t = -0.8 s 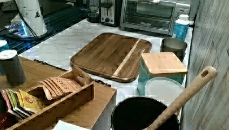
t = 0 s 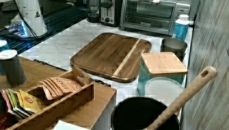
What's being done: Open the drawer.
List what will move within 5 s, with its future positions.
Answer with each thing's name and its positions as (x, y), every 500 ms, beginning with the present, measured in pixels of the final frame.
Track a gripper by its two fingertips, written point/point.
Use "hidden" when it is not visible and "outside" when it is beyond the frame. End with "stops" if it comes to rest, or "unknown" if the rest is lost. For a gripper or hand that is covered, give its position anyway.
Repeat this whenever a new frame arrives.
wooden drawer with black handle: (49, 101) (49, 101) (49, 101) (49, 101) (49, 101) (49, 101) (49, 101) (49, 101) (49, 101) (50, 99) (53, 96)
black robot gripper: outside outside (91, 37)/(108, 30) (76, 47)/(95, 39) (75, 54)/(93, 46) (75, 61)/(92, 52) (74, 68)/(91, 60) (72, 75)/(89, 67) (69, 79)/(85, 71) (69, 79)/(85, 71) (72, 75)/(88, 67)

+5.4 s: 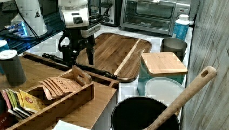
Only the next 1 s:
wooden drawer with black handle: (55, 94) (70, 79) (78, 70)
black robot gripper: (74, 73)/(91, 65) (86, 62)/(101, 54) (94, 55)/(107, 48)

